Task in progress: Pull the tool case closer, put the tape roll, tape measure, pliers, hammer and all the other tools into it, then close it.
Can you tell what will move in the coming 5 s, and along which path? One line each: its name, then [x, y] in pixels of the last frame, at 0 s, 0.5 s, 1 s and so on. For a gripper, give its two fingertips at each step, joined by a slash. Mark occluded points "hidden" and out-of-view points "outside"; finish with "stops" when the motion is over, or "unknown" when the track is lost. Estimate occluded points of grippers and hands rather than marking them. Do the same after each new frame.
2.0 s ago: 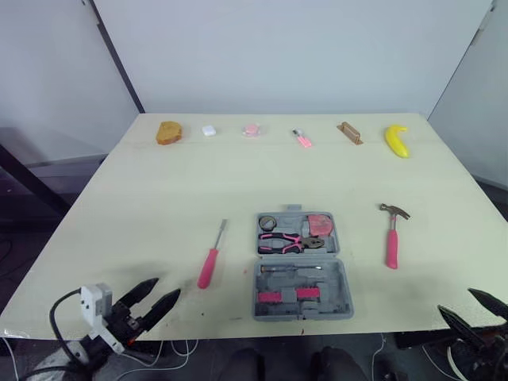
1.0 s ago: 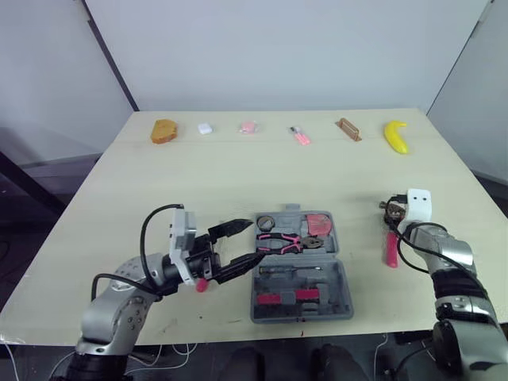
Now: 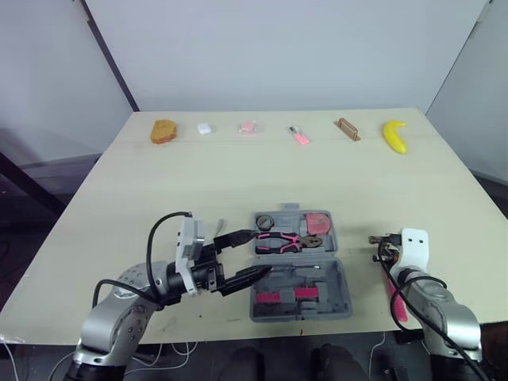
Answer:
pink-handled hammer: [395, 275] [395, 275] [391, 275] [398, 269] [406, 264] [390, 256] [385, 253] [387, 253] [379, 253] [376, 229] [315, 257]
left gripper: [260, 233]/[273, 267] [256, 240]/[269, 274] [258, 242]/[268, 278] [258, 242]/[269, 278] [259, 242]/[269, 278] [260, 240]/[271, 276] [259, 241]/[270, 277] [261, 240]/[271, 276] [261, 243]/[271, 283] [252, 232]/[260, 271] [205, 244]/[206, 281]
right gripper: [381, 256]/[392, 253] [383, 267]/[410, 253] [400, 265]/[375, 233] [410, 269]/[395, 247] [420, 274]/[416, 261] [398, 276]/[402, 271] [385, 268]/[406, 264] [377, 261]/[403, 254] [381, 264]/[387, 260] [377, 239]/[382, 233] [328, 263]/[329, 253]

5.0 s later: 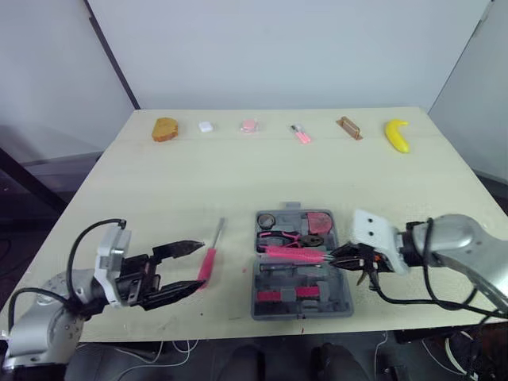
pink-handled hammer: [315, 257] [308, 267] [300, 276] [296, 280] stops
left gripper: [205, 244]/[206, 281] [209, 245]/[209, 285] [213, 247]/[211, 290] [211, 253]/[210, 297] [210, 259]/[209, 302] [211, 260]/[211, 303] [216, 261]/[215, 303] [190, 250]/[206, 271] [160, 277]/[182, 288] [164, 263]/[188, 273] [192, 255]/[218, 253]
right gripper: [328, 263]/[329, 253] [321, 270]/[323, 262] [315, 277]/[316, 271] [309, 282]/[311, 275] [299, 279]/[302, 274] [292, 276]/[294, 272] [291, 281]/[292, 276] [330, 255]/[335, 247] [412, 295]/[431, 276] [384, 277]/[400, 247] [343, 265]/[348, 224]

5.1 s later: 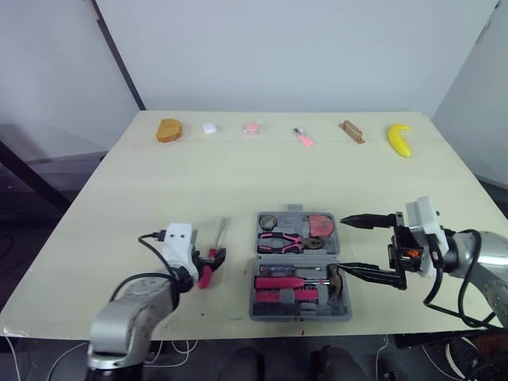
pink-handled screwdriver: [211, 257] [210, 255] [210, 254] [242, 273] [275, 294] [281, 304] [283, 305] [291, 306] [299, 308] stops
left gripper: [198, 255]/[225, 249] [204, 251]/[222, 249] [210, 248]/[219, 248] [243, 266]/[248, 273] [276, 288]/[280, 301] [283, 299]/[287, 310] [284, 299]/[288, 310] [290, 289]/[293, 310] [296, 280]/[299, 310] [297, 296]/[300, 315] [289, 308]/[293, 314]
right gripper: [336, 264]/[339, 221] [336, 264]/[339, 221] [336, 264]/[340, 221] [364, 281]/[367, 237] [394, 302]/[396, 256] [411, 320]/[404, 269] [417, 320]/[404, 267] [413, 318]/[402, 265] [409, 315]/[400, 263] [404, 313]/[397, 262] [398, 310]/[395, 263]

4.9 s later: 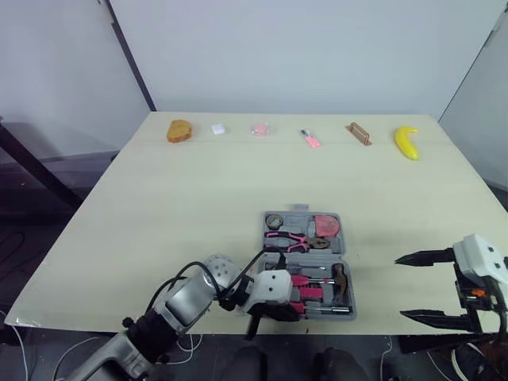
pink-handled hammer: [302, 282] [302, 282] [302, 282] [302, 282] [302, 282] [302, 283] [300, 285] [300, 289] [301, 293] [303, 295] [305, 298]
pink-handled screwdriver: [301, 308] [301, 308] [301, 309] [301, 309] [301, 309] [300, 310] [297, 312] [297, 317] [299, 322] [301, 326] [304, 329]
grey tool case: [304, 266] [304, 266] [304, 266] [304, 266] [304, 266] [303, 267] [301, 269] [300, 273] [301, 277] [303, 279] [304, 281]
left gripper: [298, 314]/[300, 319] [257, 288]/[264, 295] [215, 262]/[227, 271] [220, 255]/[229, 264] [242, 253]/[246, 259] [260, 253]/[262, 256] [260, 256]/[262, 259] [261, 260]/[262, 263] [261, 264]/[263, 267] [262, 268]/[264, 271] [263, 272]/[264, 275]
right gripper: [399, 312]/[394, 262] [393, 303]/[398, 265] [386, 294]/[403, 268] [375, 275]/[387, 258] [361, 262]/[366, 254] [347, 262]/[348, 259] [336, 261]/[339, 259] [335, 265]/[338, 263] [336, 268]/[339, 266] stops

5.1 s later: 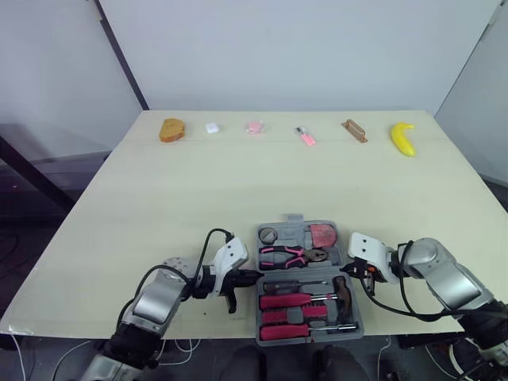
grey tool case: [305, 282] [305, 279] [305, 278] [305, 278] [304, 278] [303, 279] [303, 279] [303, 279] [301, 275] [303, 290] [304, 298]
left gripper: [263, 273]/[264, 275] [264, 267]/[266, 270] [264, 267]/[266, 269] [255, 266]/[258, 270] [207, 265]/[217, 280] [212, 266]/[222, 280] [267, 271]/[269, 275] [277, 281]/[279, 285] [277, 283]/[279, 287] [202, 271]/[203, 274] [238, 245]/[241, 250]
right gripper: [339, 270]/[341, 268] [340, 270]/[341, 267] [339, 268]/[341, 266] [353, 273]/[356, 268] [417, 291]/[430, 272] [418, 284]/[435, 261] [351, 254]/[362, 240] [322, 244]/[325, 240] [322, 230]/[325, 227] [343, 237]/[347, 234] [337, 246]/[347, 223]

